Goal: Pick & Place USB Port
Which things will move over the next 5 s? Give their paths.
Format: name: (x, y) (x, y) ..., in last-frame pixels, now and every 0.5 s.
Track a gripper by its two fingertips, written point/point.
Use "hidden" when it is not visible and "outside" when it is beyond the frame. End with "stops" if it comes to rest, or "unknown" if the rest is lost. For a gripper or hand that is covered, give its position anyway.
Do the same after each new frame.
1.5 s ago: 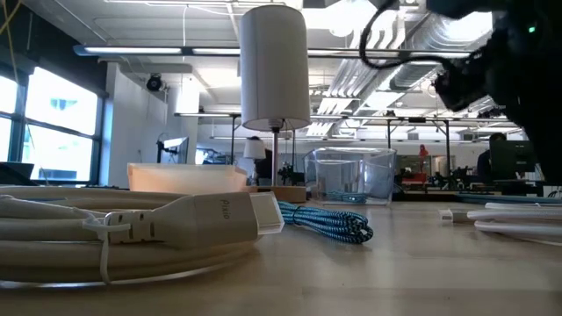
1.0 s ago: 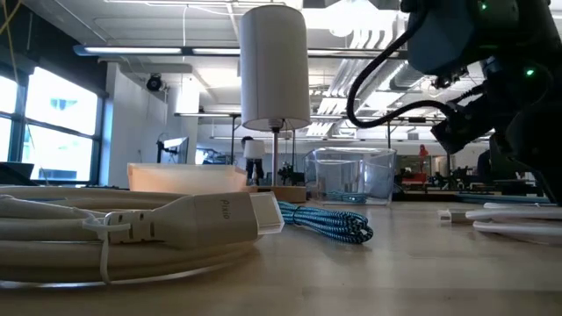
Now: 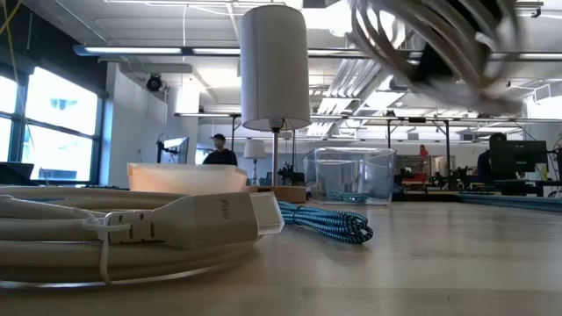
white coiled cable: (439, 46) hidden hidden hidden hidden hidden hidden hidden hidden hidden (184, 18)
robot's right gripper: (414, 83)/(415, 88) outside outside outside outside outside outside outside outside outside outside

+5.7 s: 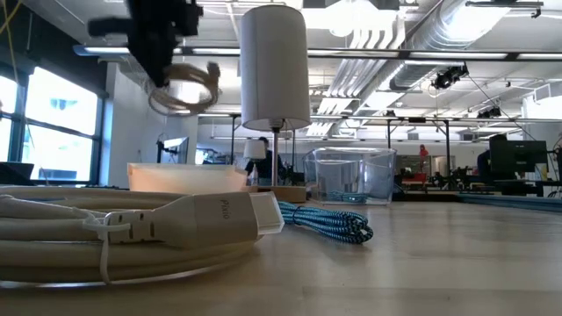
white coiled cable: (183, 89) (191, 134) (204, 147) (204, 164) hidden hidden hidden hidden hidden hidden hidden
robot's left gripper: (165, 86)/(162, 87) (181, 132)/(179, 133) (190, 143)/(188, 144) (197, 142)/(188, 146) (179, 113)/(169, 116) (128, 48)/(118, 33) (129, 51)/(110, 47) (51, 108)/(10, 100) (79, 132)/(43, 130) (96, 157)/(63, 157) (80, 184)/(45, 180)

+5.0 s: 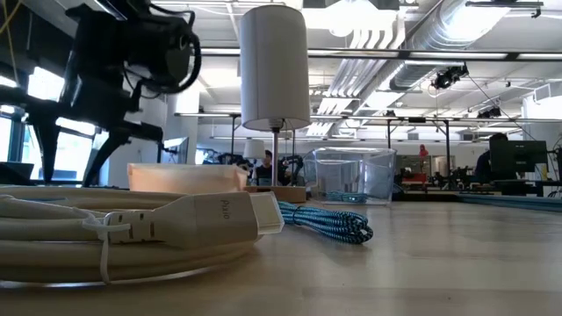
grey coiled cable: (53, 197) (51, 195) (42, 190) (100, 82) (169, 79) (160, 111) (180, 111) (188, 125) (185, 138) (183, 163) (186, 175)
robot's left gripper: (80, 184)/(45, 180) (71, 206)/(41, 203) (66, 196)/(60, 196) (138, 98)/(134, 97) (170, 83)/(169, 83) (154, 112)/(154, 112) (165, 114)/(166, 114) (171, 129)/(173, 129) (170, 129)/(173, 128) (178, 129)/(182, 127) (175, 115)/(173, 112)

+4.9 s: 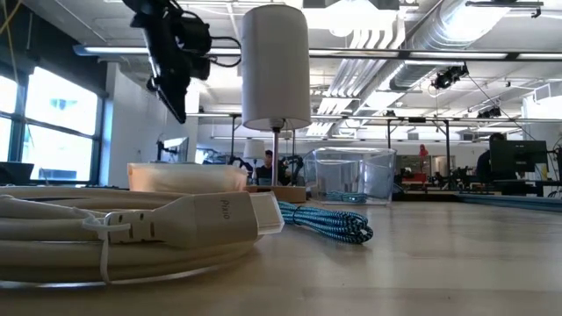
robot's left gripper: (182, 122)/(183, 119) (119, 69)/(107, 62) (45, 7)/outside outside outside outside outside outside outside outside (90, 27)/(87, 26)

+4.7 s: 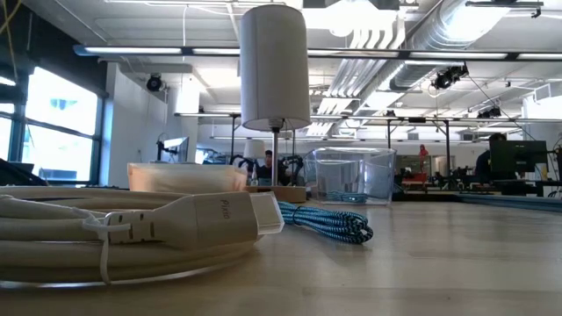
robot's left gripper: outside outside outside outside outside outside outside outside outside (226, 45)/(203, 43) (151, 82)/(122, 77)
robot's right gripper: outside outside outside outside outside outside outside outside outside (350, 12)/(350, 13) (349, 60)/(350, 60)

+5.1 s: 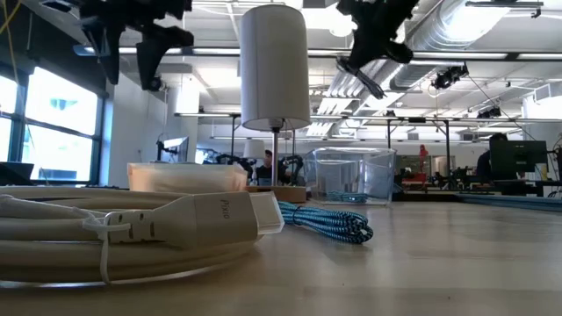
dark braided USB cable: (361, 77) (362, 111) (358, 150) (353, 190) stops
robot's left gripper: (144, 88)/(115, 82) (134, 103)/(104, 98) (134, 103)/(105, 98) (121, 102)/(90, 96) (123, 102)/(92, 96) (140, 96)/(107, 83) (154, 99)/(124, 83) (123, 103)/(82, 89) (85, 97)/(29, 80) (92, 98)/(39, 83) (87, 97)/(33, 81)
robot's right gripper: (349, 69)/(350, 70) (350, 108)/(352, 109) (345, 105)/(360, 111) (344, 43)/(352, 69) outside outside outside outside outside outside outside

